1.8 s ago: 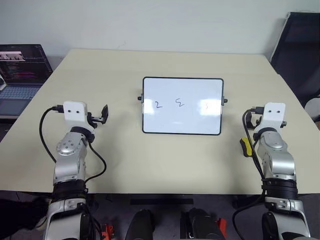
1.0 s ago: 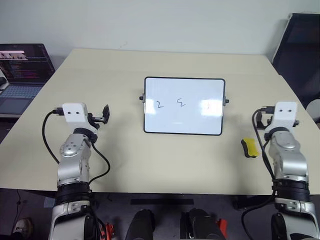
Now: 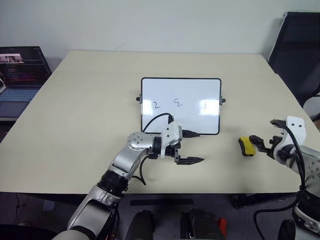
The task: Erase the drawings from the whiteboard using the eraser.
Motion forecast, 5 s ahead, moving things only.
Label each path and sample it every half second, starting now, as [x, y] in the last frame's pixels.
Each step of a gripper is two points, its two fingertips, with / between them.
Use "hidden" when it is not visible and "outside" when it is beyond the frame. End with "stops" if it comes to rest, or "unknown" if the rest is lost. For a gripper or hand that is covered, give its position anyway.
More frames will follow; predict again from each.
yellow and black eraser: [247, 146] [247, 146] [247, 146] [252, 142] [241, 119] [220, 101] [213, 113] [221, 132] [231, 118] [223, 101] [202, 90]
left gripper: [200, 135]/[204, 160] [197, 132]/[202, 156] [195, 130]/[201, 153] [192, 125]/[199, 147] [186, 113]/[197, 131] [178, 107]/[193, 122] [176, 109]/[191, 124] [175, 111]/[190, 125] [173, 106]/[189, 120] [162, 105]/[179, 117] [153, 108]/[172, 118]
right gripper: [250, 137]/[272, 122] [244, 139]/[263, 126] [238, 140]/[254, 128] [244, 135]/[259, 130] [233, 114]/[248, 111] [213, 96]/[227, 94] [206, 109]/[220, 107] [214, 128]/[227, 125] [223, 115]/[237, 112] [215, 99]/[228, 95] [194, 88]/[207, 84]

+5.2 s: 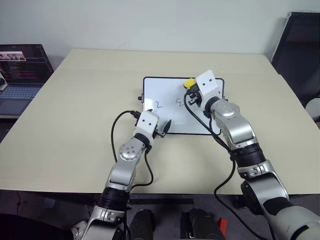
yellow and black eraser: [193, 87] [186, 97] [183, 118] [181, 96] [181, 106] [198, 108] [191, 102] [174, 92] [164, 95] [161, 101] [158, 107]
left gripper: [152, 109]/[171, 119] [150, 109]/[170, 119] [142, 114]/[161, 122] [142, 114]/[162, 122] [140, 113]/[160, 122] [141, 111]/[162, 120] [141, 111]/[161, 120] [141, 111]/[161, 120] [137, 113]/[157, 121] [133, 112]/[154, 120] [133, 112]/[154, 120]
right gripper: [186, 86]/[198, 81] [178, 97]/[190, 91] [177, 118]/[189, 112] [174, 97]/[185, 90] [174, 106]/[186, 100] [189, 106]/[202, 103] [182, 100]/[196, 97] [166, 92]/[179, 87] [159, 98]/[169, 89] [155, 103]/[165, 94] [152, 109]/[162, 101]

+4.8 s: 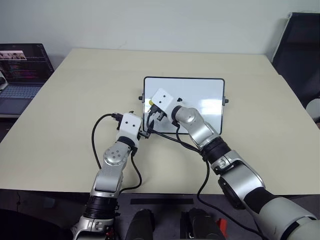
yellow and black eraser: [157, 105] [159, 110] [161, 115] [163, 105] [162, 101] [161, 107] [160, 113] [166, 111] [211, 109] [255, 128] [256, 137]
left gripper: [133, 112]/[154, 120] [133, 112]/[154, 120] [134, 112]/[154, 120] [135, 111]/[155, 120] [135, 111]/[155, 120] [135, 112]/[155, 120] [135, 112]/[155, 121] [138, 109]/[158, 118] [170, 109]/[187, 122] [206, 128]/[211, 151] [206, 131]/[210, 154]
right gripper: [151, 107]/[162, 98] [153, 113]/[163, 104] [155, 118]/[165, 109] [157, 109]/[167, 99] [157, 105]/[166, 95] [156, 111]/[165, 101] [155, 117]/[164, 107] [161, 115]/[170, 105] [205, 112]/[216, 104] [247, 125]/[261, 122] [247, 131]/[262, 129]

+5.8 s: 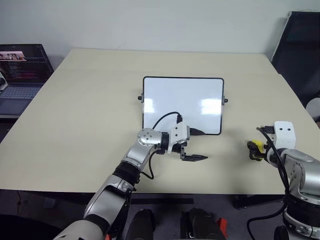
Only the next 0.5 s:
left gripper: [206, 134]/[208, 157] [152, 103]/[167, 117]
right gripper: [248, 143]/[265, 140] [259, 125]/[285, 125]

